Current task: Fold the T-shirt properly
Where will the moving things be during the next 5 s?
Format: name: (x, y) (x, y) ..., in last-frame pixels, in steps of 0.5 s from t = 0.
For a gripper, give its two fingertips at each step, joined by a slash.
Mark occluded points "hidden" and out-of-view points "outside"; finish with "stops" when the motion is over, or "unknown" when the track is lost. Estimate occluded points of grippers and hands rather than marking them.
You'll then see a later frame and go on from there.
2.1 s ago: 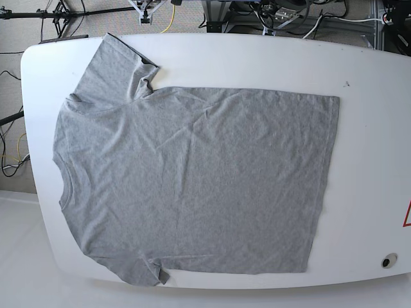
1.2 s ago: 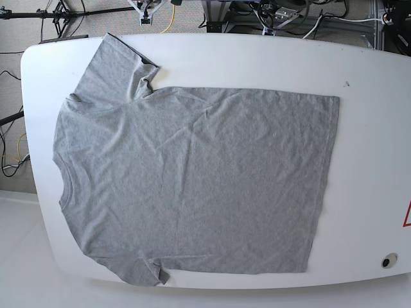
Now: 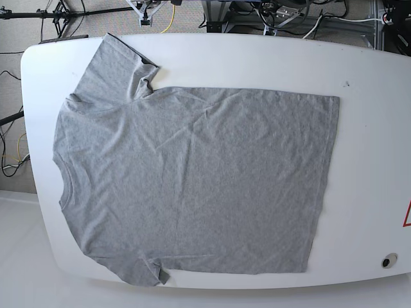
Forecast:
robot's left gripper: (270, 16)/(270, 16) (271, 15)/(270, 15) (271, 14)/(270, 14) (275, 13)/(275, 13) (294, 14)/(294, 14) (296, 3)/(296, 3) (312, 12)/(312, 12) (312, 20)/(312, 20) (308, 26)/(307, 26) (321, 30)/(320, 30) (333, 54)/(333, 54)
robot's right gripper: (152, 4)/(152, 4) (152, 2)/(152, 2) (152, 4)/(152, 4) (143, 11)/(143, 11) (129, 3)/(129, 3) outside outside outside (103, 0)/(103, 0) (99, 7)/(99, 7) (82, 33)/(82, 33)

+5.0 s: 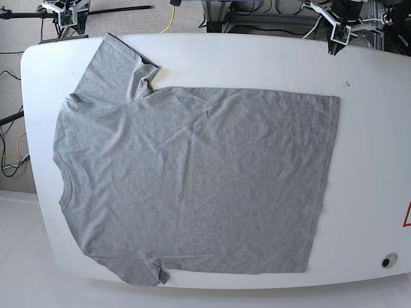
robot's left gripper: (333, 54)/(333, 54) (334, 83)/(333, 83) (334, 88)/(324, 85) (331, 95)/(319, 91) (339, 97)/(326, 93) (338, 98)/(325, 94) (324, 97)/(312, 91) (335, 97)/(323, 93) (337, 97)/(324, 93) (336, 105)/(323, 102) (345, 109)/(333, 107)
robot's right gripper: (82, 33)/(82, 33) (67, 59)/(64, 59) (64, 79)/(54, 75) (70, 83)/(61, 80) (81, 74)/(72, 69) (87, 66)/(78, 61) (90, 67)/(82, 62) (105, 66)/(97, 61) (110, 66)/(101, 61) (110, 65)/(102, 60) (110, 62)/(107, 60)

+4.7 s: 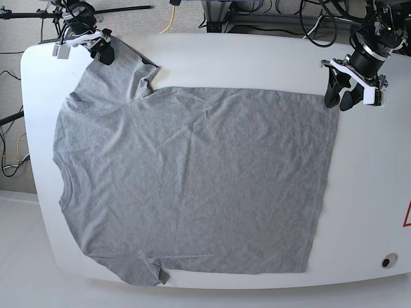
robot's left gripper: (342, 110)/(330, 107) (355, 107)/(341, 106) (366, 108)/(348, 107) (362, 110)/(345, 110) (356, 108)/(340, 108) (352, 111)/(336, 111) (347, 109)/(332, 110) (348, 108)/(332, 110) (342, 111)/(327, 113) (336, 111)/(321, 113) (323, 107)/(315, 107)
robot's right gripper: (110, 64)/(104, 60) (111, 61)/(109, 60) (111, 61)/(110, 60) (112, 61)/(110, 60) stops

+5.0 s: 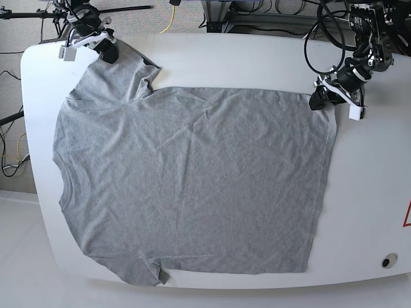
grey T-shirt: (188, 173) (188, 173) (189, 172) (192, 166) (198, 157) (200, 151) (200, 155) (199, 159) (198, 166) (197, 173) (197, 178)
robot's left gripper: (323, 107)/(315, 107) (319, 104)/(319, 104) (320, 102)/(320, 102) (320, 94)/(319, 94) (323, 77)/(323, 77) (324, 68)/(324, 68) (325, 81)/(324, 81) (329, 99)/(329, 99) (336, 111)/(335, 111) (338, 134)/(338, 134) (340, 142)/(339, 142)
robot's right gripper: (113, 62)/(113, 62) (113, 62)/(113, 62) (113, 62)/(113, 62) (113, 58)/(113, 58) (115, 50)/(115, 50) (117, 42)/(117, 42) (105, 56)/(104, 56) (98, 77)/(97, 77) (101, 90)/(101, 89) (95, 108)/(95, 108) (95, 119)/(95, 119)

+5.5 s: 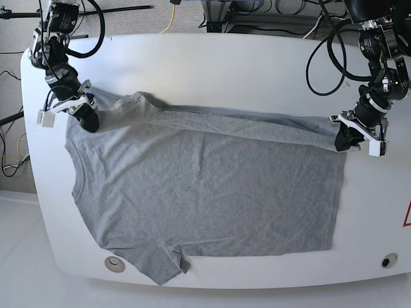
robot's left gripper: (342, 151)/(342, 151) (343, 155)/(343, 155) (343, 160)/(343, 160) (342, 163)/(342, 163) (340, 169)/(340, 169) (341, 172)/(341, 172) (348, 170)/(340, 172) (359, 169)/(338, 169) (355, 176)/(340, 174) (353, 165)/(336, 163) (349, 143)/(329, 138)
robot's right gripper: (94, 132)/(94, 132) (92, 144)/(92, 144) (91, 154)/(91, 154) (90, 160)/(89, 160) (95, 175)/(95, 175) (93, 175)/(93, 175) (94, 180)/(88, 174) (98, 184)/(80, 175) (91, 176)/(78, 171) (89, 171)/(66, 165) (96, 149)/(72, 148)

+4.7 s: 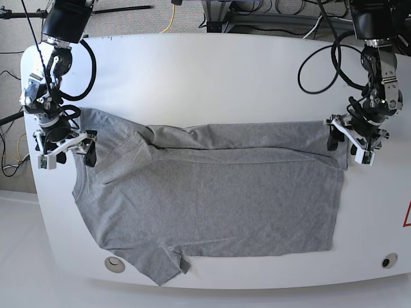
grey T-shirt: (199, 188) (199, 188) (199, 188) (199, 188) (199, 188) (199, 188) (199, 188) (200, 188) (200, 188) (203, 183) (207, 176)
robot's left gripper: (352, 155)/(333, 152) (350, 144)/(330, 140) (350, 147)/(331, 142) (350, 142)/(331, 138) (351, 140)/(332, 136) (351, 140)/(332, 136) (349, 138)/(335, 135) (342, 139)/(342, 139) (344, 135)/(343, 135) (350, 128)/(349, 128) (350, 115)/(349, 115)
robot's right gripper: (92, 167)/(67, 163) (95, 147)/(71, 147) (97, 140)/(74, 139) (93, 131)/(72, 128) (91, 129)/(70, 126) (92, 129)/(71, 126) (85, 127)/(82, 126) (85, 126)/(84, 126) (85, 126)/(84, 125) (86, 120)/(85, 120) (86, 113)/(85, 113)

